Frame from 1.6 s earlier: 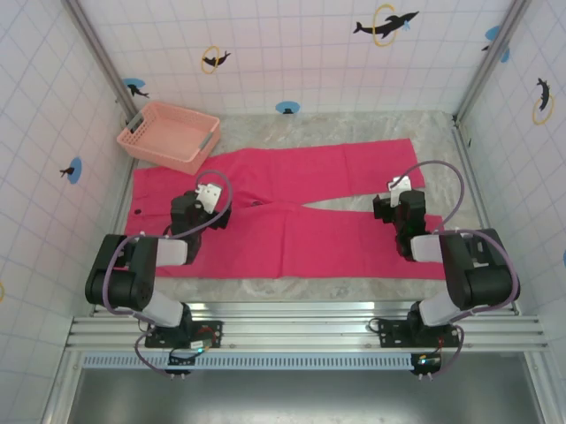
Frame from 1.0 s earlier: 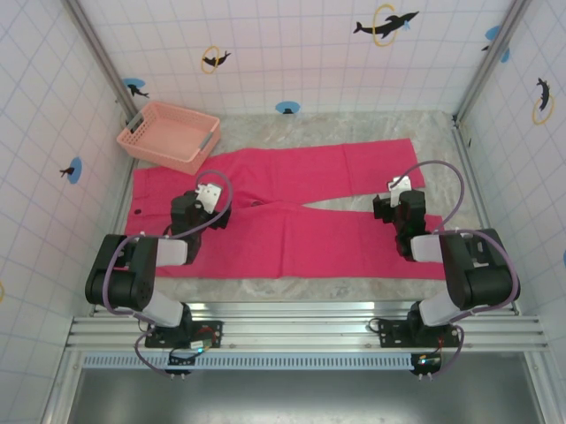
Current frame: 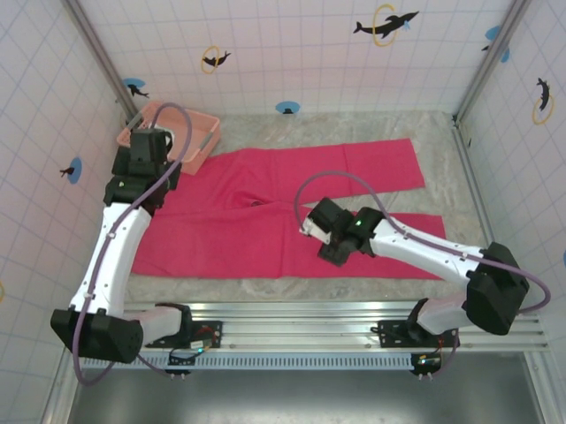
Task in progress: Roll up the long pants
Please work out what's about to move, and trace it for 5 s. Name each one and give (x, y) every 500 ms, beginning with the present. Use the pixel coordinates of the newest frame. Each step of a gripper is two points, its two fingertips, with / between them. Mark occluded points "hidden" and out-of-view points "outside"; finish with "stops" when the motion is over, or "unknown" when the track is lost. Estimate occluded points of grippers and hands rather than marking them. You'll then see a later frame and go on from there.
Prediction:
pink long pants: (276, 213) (276, 213) (276, 213) (276, 211) (279, 205) (279, 201) (279, 201) (279, 202) (278, 220) (278, 208) (272, 201)
robot's left gripper: (125, 155)/(163, 165) (122, 186)/(161, 194) (135, 188)/(172, 200) (155, 196)/(186, 215) (182, 205)/(209, 227) (220, 222)/(241, 246) (222, 237)/(242, 253) (221, 240)/(221, 240) (210, 260)/(210, 260) (212, 231)/(213, 231) (209, 203)/(217, 207)
robot's right gripper: (328, 251)/(339, 227) (316, 280)/(324, 255) (310, 276)/(315, 261) (312, 260)/(312, 260) (307, 204)/(308, 204) (304, 197)/(304, 197) (307, 193)/(307, 193) (321, 215)/(322, 214) (324, 253)/(324, 253) (326, 223)/(326, 223) (316, 185)/(320, 184)

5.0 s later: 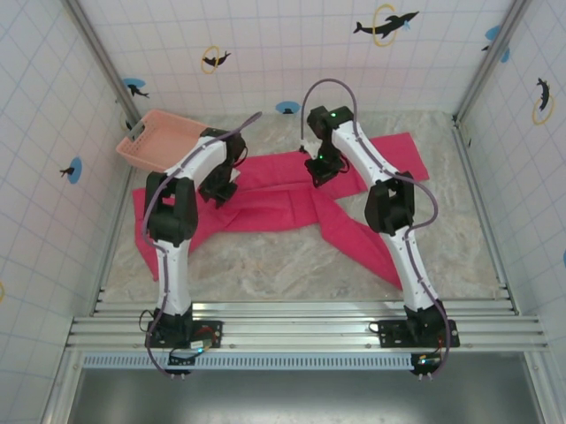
light pink plastic basket: (169, 147) (169, 147) (169, 147) (169, 141) (169, 134) stops
robot's left gripper: (208, 203)/(217, 208) (183, 182)/(206, 191) (169, 176)/(197, 183) (166, 169)/(194, 169) (190, 149)/(214, 139) (171, 158)/(201, 159) (182, 217)/(210, 226) (185, 238)/(203, 243) (195, 246)/(195, 246) (175, 208)/(175, 208) (183, 243)/(201, 247)
robot's right gripper: (316, 185)/(320, 184) (321, 181)/(328, 180) (317, 181)/(324, 180) (315, 184)/(322, 182) (327, 180)/(337, 177) (340, 225)/(352, 219) (345, 238)/(356, 232) (360, 245)/(371, 240) (369, 251)/(371, 249) (385, 203)/(386, 203) (396, 163)/(396, 163)

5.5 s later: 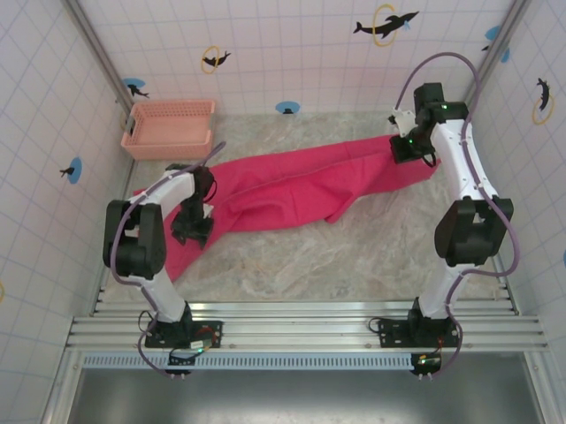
pink long pants: (268, 193) (270, 192) (269, 188) (269, 188) (269, 188) (269, 188) (278, 184) (287, 180) (296, 176) (287, 180) (277, 199)
robot's left gripper: (185, 245)/(201, 249) (193, 243)/(193, 243) (175, 195)/(176, 195) (159, 186)/(172, 195) (150, 175)/(175, 191) (175, 199)/(202, 213) (182, 201)/(208, 215) (177, 202)/(203, 217) (174, 205)/(199, 222) (144, 209)/(172, 220) (117, 213)/(146, 223)
robot's right gripper: (396, 158)/(396, 158) (402, 148)/(402, 148) (393, 133)/(393, 133) (364, 142)/(375, 139) (414, 132)/(430, 132) (387, 180)/(400, 186) (380, 170)/(383, 172) (419, 105)/(420, 105) (411, 134)/(412, 134) (415, 155)/(416, 155) (405, 190)/(405, 190)

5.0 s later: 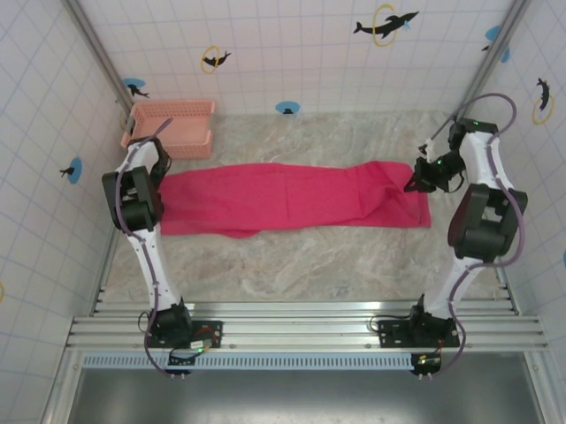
pink long pants: (277, 199) (277, 197) (279, 200) (281, 202) (281, 202) (279, 202) (279, 200) (291, 195) (305, 189) (306, 181) (289, 187)
robot's left gripper: (117, 213)/(147, 223) (111, 201)/(140, 212) (113, 202)/(142, 213) (114, 201)/(142, 213) (153, 188)/(178, 203) (226, 193)/(250, 209) (229, 197)/(255, 210) (249, 198)/(276, 205) (298, 201)/(325, 195) (259, 159)/(280, 142) (188, 210)/(215, 195)
robot's right gripper: (405, 190)/(406, 190) (404, 173)/(405, 174) (427, 192)/(428, 193) (433, 191)/(441, 199) (428, 202)/(441, 212) (408, 206)/(420, 212) (410, 203)/(410, 203) (424, 161)/(424, 162) (375, 146)/(375, 146) (334, 145)/(334, 146) (255, 156)/(256, 156)

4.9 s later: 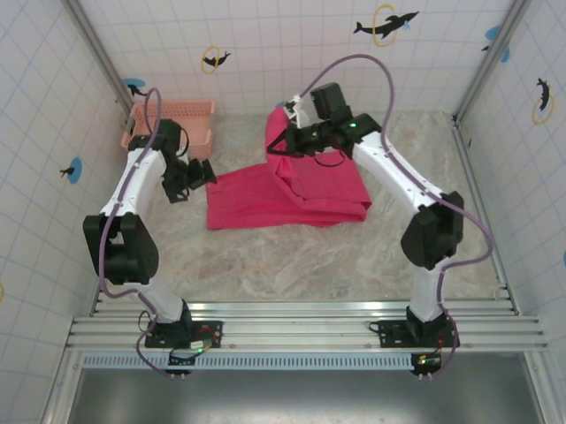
pink long pants: (291, 185) (283, 193) (282, 194) (282, 194) (285, 194) (292, 196) (310, 201) (310, 197) (297, 197) (294, 197) (292, 198)
robot's left gripper: (189, 197)/(216, 182) (184, 219)/(213, 209) (178, 221)/(208, 215) (194, 221)/(223, 216) (211, 228)/(240, 225) (223, 214)/(251, 211) (262, 174)/(284, 160) (269, 145)/(281, 126) (254, 144)/(263, 124) (237, 119)/(250, 99) (199, 164)/(225, 155)
robot's right gripper: (269, 150)/(270, 150) (225, 201)/(234, 203) (271, 149)/(284, 152) (339, 183)/(353, 185) (344, 191)/(358, 193) (348, 213)/(351, 213) (340, 250)/(343, 251) (287, 251)/(303, 252) (279, 253)/(300, 254) (331, 260)/(348, 242) (326, 261)/(330, 239)

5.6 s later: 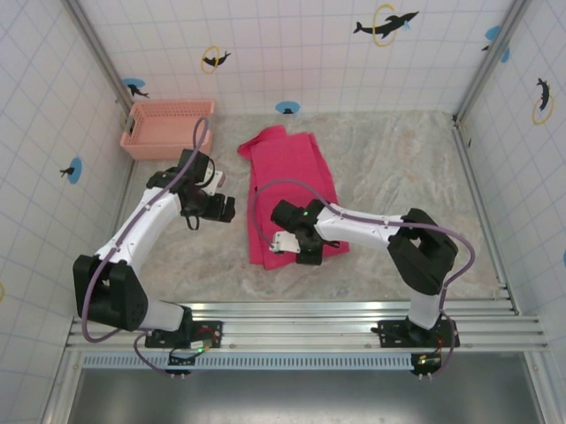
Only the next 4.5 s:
pink long pants: (291, 198) (289, 202) (287, 201) (282, 211) (281, 210) (280, 205) (279, 195) (278, 189) (279, 187) (276, 182)
robot's left gripper: (203, 211)/(232, 214) (201, 211)/(230, 216) (197, 215)/(227, 222) (194, 215)/(224, 224) (205, 214)/(233, 225) (241, 219)/(265, 231) (234, 209)/(259, 215) (238, 204)/(262, 210) stops
robot's right gripper: (309, 257)/(309, 255) (308, 274)/(308, 262) (301, 263)/(302, 261) (284, 272)/(284, 271) (283, 238)/(284, 238) (281, 234)/(282, 235) (294, 218)/(299, 217) (285, 259)/(287, 243) (282, 241)/(284, 226) (279, 230)/(280, 227)

